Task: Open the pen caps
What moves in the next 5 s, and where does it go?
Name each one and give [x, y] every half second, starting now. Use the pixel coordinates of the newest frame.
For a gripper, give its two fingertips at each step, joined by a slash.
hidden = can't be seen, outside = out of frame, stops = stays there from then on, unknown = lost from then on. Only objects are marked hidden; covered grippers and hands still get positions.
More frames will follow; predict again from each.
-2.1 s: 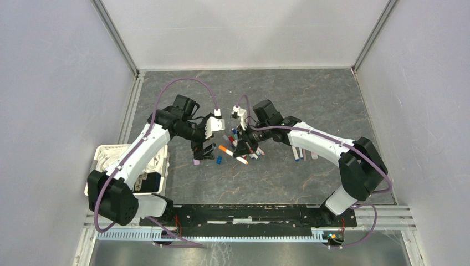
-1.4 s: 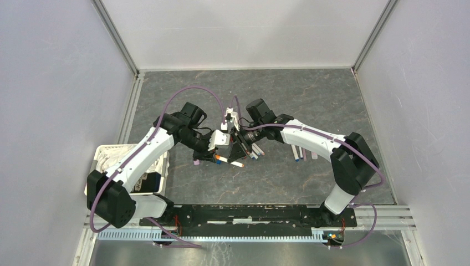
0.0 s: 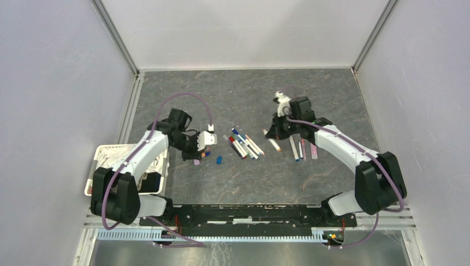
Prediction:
white marker with orange tip: [272, 140] hidden [309, 149] stops
white marker with peach tip: [256, 147] [256, 147] [256, 147] [256, 147] [256, 147] [256, 147] [256, 146] [259, 144] [248, 149] [238, 157] [234, 163]
peach cap: [248, 137] [248, 137] [248, 137] [248, 137] [248, 137] [248, 137] [248, 136] [250, 134] [235, 139] [225, 150] [221, 159]
robot's left gripper: [201, 156]/[202, 158] [203, 160]/[203, 162] [204, 150]/[206, 161] [202, 115]/[210, 135] [198, 112]/[209, 131] [198, 114]/[209, 131] [198, 117]/[209, 134] [201, 121]/[211, 138] [209, 136]/[213, 155] [220, 146]/[219, 164] [219, 160]/[218, 166]
robot's right gripper: [267, 136]/[267, 136] [300, 136]/[300, 136] [310, 142]/[310, 142] [305, 141]/[311, 141] [270, 133]/[274, 132] [255, 143]/[257, 142] [255, 143]/[257, 142] [259, 141]/[259, 141] [244, 146]/[244, 146] [234, 164]/[234, 164] [230, 163]/[230, 163]

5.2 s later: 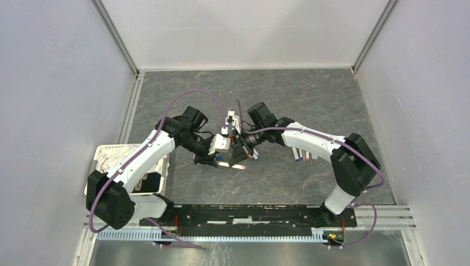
white marker with peach tip: [233, 165] [233, 167] [235, 168] [253, 173] [275, 147] [285, 143] [285, 148] stops
peach cap: [219, 163] [219, 164] [218, 164] hidden hidden hidden [200, 159] stops
robot's left gripper: [218, 164]/[218, 165] [219, 165]/[218, 166] [217, 164]/[217, 164] [200, 147]/[200, 148] [198, 160]/[198, 161] [198, 158]/[199, 163] [201, 138]/[205, 151] [199, 107]/[209, 126] [193, 105]/[206, 123] [197, 111]/[208, 128] [198, 113]/[209, 130]
robot's right gripper: [230, 163]/[230, 163] [223, 169]/[225, 166] [223, 168]/[223, 168] [246, 176]/[246, 176] [272, 144]/[272, 144] [284, 141]/[284, 141] [282, 143]/[287, 142] [266, 136]/[271, 135] [251, 143]/[254, 142] [253, 143]/[256, 141] [247, 140]/[250, 138]

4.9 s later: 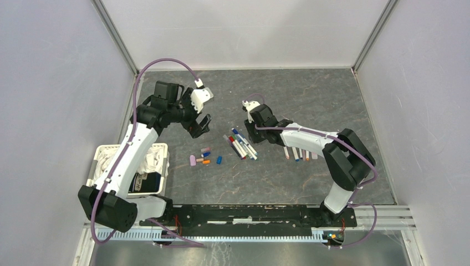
white marker with dark blue tip: [243, 140] [243, 140] [248, 140] [252, 140] [250, 139] [249, 139] [247, 139] [234, 136] [225, 156] stops
dark blue cap: [235, 132] [235, 132] [240, 132] [245, 132] hidden hidden [239, 132] [226, 128] [214, 150] stops
light blue cap: [242, 138] [242, 138] hidden hidden hidden hidden [253, 137] stops
white marker with teal tip: [250, 151] [249, 151] [254, 152] [260, 153] stops
teal cap: [241, 141] [241, 141] [246, 143] [251, 144] stops
robot's left gripper: [198, 112]/[209, 129] [198, 114]/[209, 131] [198, 116]/[209, 133] [199, 117]/[210, 134] [200, 119]/[210, 136] [199, 120]/[209, 137] [199, 121]/[210, 137] [207, 134]/[210, 153] [214, 140]/[214, 159] [215, 156]/[214, 158] [213, 157]/[213, 158]
robot's right gripper: [250, 138]/[253, 136] [247, 143]/[250, 142] [254, 142]/[255, 141] [256, 145]/[259, 144] [250, 140]/[257, 136] [245, 138]/[249, 135] [247, 135]/[247, 135] [230, 131]/[230, 131] [218, 152]/[218, 152] [217, 156]/[217, 156] [219, 159]/[220, 158]

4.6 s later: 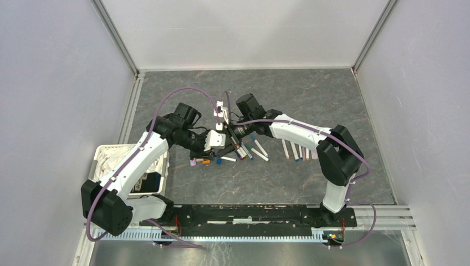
white marker with dark blue tip: [225, 158] [228, 154] [230, 150] [243, 155] [257, 165] hidden [291, 148] stops
dark blue cap: [213, 155] [215, 151] [217, 148] [218, 146] hidden hidden hidden [197, 153] stops
robot's left gripper: [214, 157]/[214, 158] [213, 157]/[213, 158] [212, 151]/[212, 151] [201, 139]/[201, 140] [190, 137]/[190, 138] [195, 152]/[195, 152] [195, 151]/[198, 158] [194, 118]/[202, 134] [182, 99]/[196, 116] [190, 112]/[202, 128] [195, 122]/[204, 139]
robot's right gripper: [217, 156]/[217, 155] [219, 159]/[220, 158] [222, 154]/[222, 154] [240, 151]/[240, 151] [261, 149]/[261, 149] [295, 144]/[295, 144] [297, 144]/[298, 144] [294, 142]/[301, 142] [266, 135]/[271, 133] [261, 147]/[264, 146] [263, 145]/[264, 144]

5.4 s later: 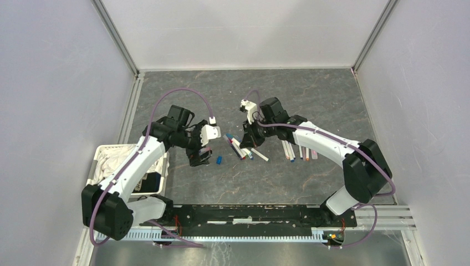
white marker with light blue tip: [242, 147] [232, 168] [230, 168] [230, 170] [229, 169] [233, 169] [256, 164] [281, 140] [292, 147] [292, 148] hidden
light blue cap: [229, 137] [218, 161] [217, 162] [215, 165] [213, 163] [207, 152] [197, 142] hidden hidden [201, 155] [201, 155]
robot's left gripper: [206, 142]/[209, 162] [214, 146]/[213, 166] [216, 157]/[214, 171] [215, 168]/[215, 169] [214, 168]/[214, 169] [198, 142]/[198, 143] [198, 148]/[198, 149] [197, 149]/[198, 152] [199, 152]/[201, 158] [197, 126]/[204, 142] [181, 107]/[195, 121]
robot's right gripper: [241, 146]/[241, 145] [231, 169]/[231, 168] [229, 168]/[229, 167] [228, 170]/[229, 168] [223, 169]/[223, 169] [236, 178]/[236, 178] [262, 148]/[262, 148] [288, 139]/[288, 139] [294, 145]/[296, 144] [288, 142]/[297, 141] [257, 151]/[266, 145]

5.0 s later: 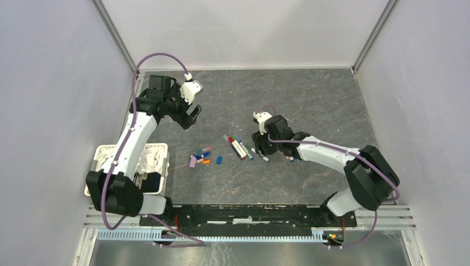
white marker with teal tip: [259, 154] [259, 154] [253, 148] [245, 154] [234, 162] [233, 164] [232, 166] [250, 170] [280, 144] [286, 147] [287, 148]
teal cap: [249, 146] [249, 146] [243, 138] [233, 146] [220, 157] [218, 159] [217, 162] hidden hidden hidden [200, 151]
robot's left gripper: [182, 107]/[195, 121] [188, 122]/[200, 136] [212, 140]/[217, 158] [219, 146]/[220, 165] [220, 158]/[219, 167] [219, 165]/[219, 166] [217, 164]/[217, 165] [198, 140]/[198, 141] [198, 144]/[198, 145] [198, 146]/[200, 150] [201, 131]/[204, 139]
robot's right gripper: [257, 150]/[267, 144] [259, 153]/[261, 152] [255, 148]/[255, 147] [239, 163]/[239, 162] [232, 162]/[232, 161] [229, 165]/[230, 162] [226, 167]/[226, 167] [245, 171]/[245, 171] [283, 141]/[283, 141] [291, 144]/[295, 144] [281, 139]/[288, 137]

